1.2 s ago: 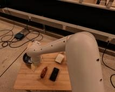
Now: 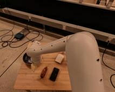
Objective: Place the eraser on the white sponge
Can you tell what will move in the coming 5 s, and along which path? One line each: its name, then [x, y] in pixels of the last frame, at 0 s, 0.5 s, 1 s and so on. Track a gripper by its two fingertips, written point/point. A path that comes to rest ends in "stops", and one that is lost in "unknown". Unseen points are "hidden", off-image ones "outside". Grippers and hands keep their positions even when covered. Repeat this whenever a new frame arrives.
black rectangular eraser: [54, 74] [54, 74] [54, 74] [54, 74] [54, 74] [54, 74] [54, 74] [54, 74] [54, 74] [54, 73] [55, 68]
robot's right gripper: [42, 64]/[34, 73] [42, 64]/[34, 73] [42, 64]/[34, 73] [45, 65]/[37, 73] [54, 69]/[44, 76] [59, 72]/[49, 77] [59, 73]/[49, 78] [59, 74]/[50, 78] [55, 75]/[52, 77] [53, 75]/[53, 75] [53, 72]/[53, 72]

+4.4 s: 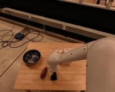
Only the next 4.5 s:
black rectangular eraser: [54, 74] [55, 69] [57, 65] [58, 61] [60, 58] [61, 57] [60, 57] stops
robot's right gripper: [53, 75]/[53, 76] [53, 73]/[53, 73] [55, 67]/[55, 67] [58, 61]/[57, 62] [60, 59]/[59, 59] [61, 57]/[58, 60] [63, 56]/[55, 61] [63, 55]/[55, 61] [63, 53]/[55, 60] [62, 52]/[54, 60]

